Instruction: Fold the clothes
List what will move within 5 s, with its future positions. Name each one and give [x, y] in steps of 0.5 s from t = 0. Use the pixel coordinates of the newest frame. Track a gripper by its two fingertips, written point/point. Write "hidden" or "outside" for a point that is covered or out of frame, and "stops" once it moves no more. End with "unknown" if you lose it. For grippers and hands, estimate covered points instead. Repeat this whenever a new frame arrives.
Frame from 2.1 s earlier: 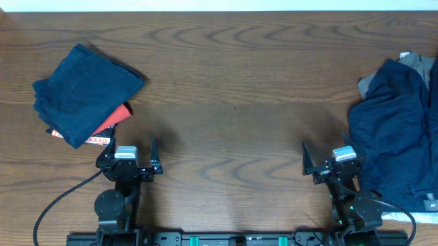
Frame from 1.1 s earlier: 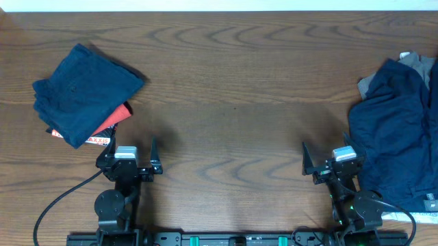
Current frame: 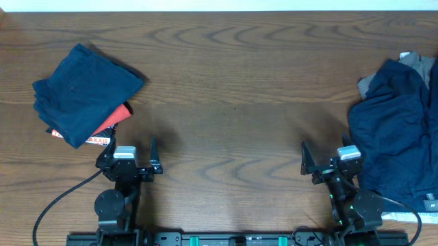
navy blue shorts: [404, 138] [404, 138] [404, 138] [404, 138] [404, 138] [404, 138] [404, 138] [404, 138] [404, 133] [385, 122] [346, 114]
grey shorts: [413, 140] [413, 140] [413, 140] [413, 140] [413, 140] [413, 140] [413, 140] [413, 140] [413, 139] [399, 133] [369, 126]
robot's left gripper: [115, 140]/[153, 140] [127, 146]/[160, 145] [126, 141]/[160, 136] stops
robot's right gripper: [303, 142]/[340, 134] [311, 137]/[348, 134] [312, 111]/[347, 111] [347, 111]/[366, 118] [359, 120]/[359, 120] [383, 79]/[385, 80] [346, 102]/[363, 107] [351, 112]/[351, 112] [378, 92]/[378, 92] [365, 59]/[365, 59] [322, 47]/[322, 47]

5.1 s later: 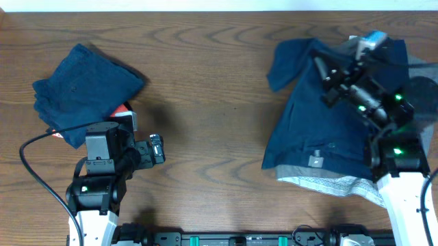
navy blue shorts: [339, 113] [324, 116] [320, 119] [319, 118] [319, 116] [302, 113] [263, 107] [223, 101] [217, 101] [215, 107] [209, 109]
grey shorts: [363, 125] [361, 125] [362, 126] [362, 126] [362, 126] [346, 127] [309, 129] [272, 131] [280, 132] [333, 134] [359, 135]
robot's left gripper: [127, 143]/[161, 138] [128, 143]/[161, 137] [166, 152]/[192, 141] [220, 167]/[246, 157] [262, 170]/[267, 169] [220, 122]/[221, 122] [123, 80]/[124, 80] [125, 89]/[125, 89] [126, 91]/[126, 90] [123, 92]/[123, 92] [119, 96]/[120, 95]
robot's right gripper: [309, 53]/[309, 53] [267, 85]/[287, 79] [346, 126]/[378, 144] [356, 132]/[389, 152] [358, 134]/[390, 155] [357, 134]/[390, 154] [348, 135]/[368, 144] [319, 144]/[339, 152] [345, 144]/[345, 144] outside outside

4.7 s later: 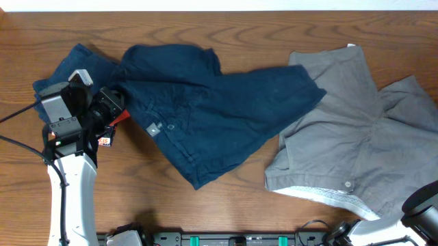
navy blue shorts: [209, 109] [209, 109] [209, 109] [209, 109] [209, 109] [209, 109] [209, 109] [215, 112] [227, 109] [220, 109] [218, 109]
grey shorts: [359, 135] [359, 135] [359, 135] [362, 137] [373, 148] [384, 159] stops
robot's left gripper: [119, 93]/[119, 92] [119, 96]/[120, 96] [121, 100]/[121, 99] [121, 102]/[122, 101] [122, 102]/[122, 102] [127, 102]/[128, 101] [130, 105]/[131, 105] [130, 103]/[131, 102] [141, 68]/[141, 68] [124, 84]/[147, 70] [169, 138]/[194, 125]
robot's right gripper: outside [407, 94]/[416, 101] [315, 120]/[319, 120] [310, 131]/[318, 131] [387, 164]/[402, 177] [338, 102]/[360, 111] [301, 106]/[321, 113] [313, 116]/[313, 116] [348, 139]/[348, 139] [330, 139]/[343, 143] [355, 105]/[357, 106]

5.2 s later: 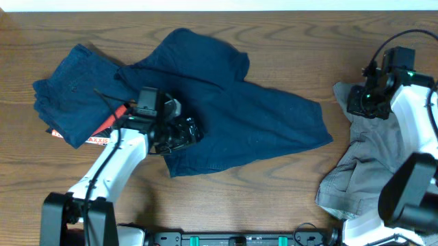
navy blue shorts: [218, 109] [217, 111] [212, 125] [204, 134] [204, 134] [208, 133] [228, 130] [233, 134] stops
grey shorts: [387, 161] [389, 165] [396, 171] [393, 170] [393, 163] stops
robot's left gripper: [182, 143]/[203, 135] [194, 159]/[209, 154] [175, 188]/[192, 182] [153, 185]/[169, 175] [153, 184]/[169, 175] [154, 183]/[170, 174] [155, 179]/[171, 170] stops
robot's right gripper: [351, 108]/[354, 109] [357, 123]/[357, 123] [413, 128]/[420, 135] [321, 85]/[331, 89] [247, 90]/[258, 92] [262, 87]/[262, 87] [274, 89]/[285, 87] [316, 96]/[334, 101] [294, 109]/[311, 115] [286, 94]/[302, 99] [297, 88]/[313, 95]

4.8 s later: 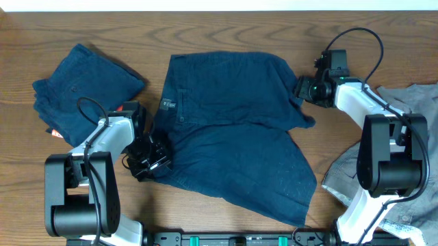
navy blue shorts: [233, 134] [233, 134] [233, 134] [238, 133] [242, 135] [238, 133] [238, 133] [247, 122] [253, 111] stops
robot's left gripper: [155, 179]/[171, 170] [155, 179]/[171, 170] [155, 179]/[171, 170] [155, 179]/[171, 170] [156, 176]/[174, 165] [158, 147]/[174, 139] [178, 110]/[192, 107] [180, 116]/[193, 114] [168, 147]/[194, 140] [171, 172]/[192, 157] [180, 167]/[180, 167]
robot's right gripper: [296, 89]/[313, 95] [296, 88]/[309, 93] [295, 88]/[303, 90] [312, 65]/[312, 65] [311, 75]/[343, 84] [280, 135]/[309, 137] [285, 155]/[286, 155] [300, 121]/[301, 121] [311, 116]/[332, 122] [309, 141]/[339, 161] [302, 175]/[323, 201]

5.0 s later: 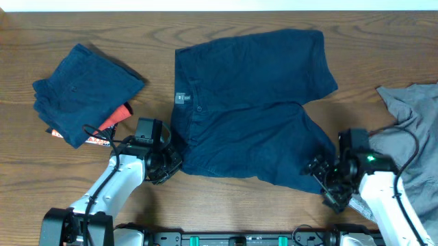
navy blue shorts: [253, 111] [248, 115] [243, 115] [243, 110] [249, 97] [253, 92] [254, 92] [256, 92] [257, 92] [257, 91] [254, 85]
robot's left gripper: [180, 167]/[180, 167] [176, 175]/[177, 175] [174, 177]/[175, 177] [166, 154]/[166, 154] [144, 96]/[144, 95] [168, 109]/[179, 99] [185, 110]/[196, 101] [195, 111]/[203, 105] [196, 113]/[205, 107] [201, 114]/[209, 110] [192, 99]/[192, 98]
robot's right gripper: [302, 175]/[323, 201] [301, 176]/[314, 200] [309, 188]/[309, 188] [337, 138]/[337, 138] [337, 75]/[337, 75] [319, 85]/[319, 85] [319, 90]/[319, 90] [319, 91]/[319, 91] [321, 92]/[321, 92] [321, 93]/[321, 93] [325, 83]/[325, 83]

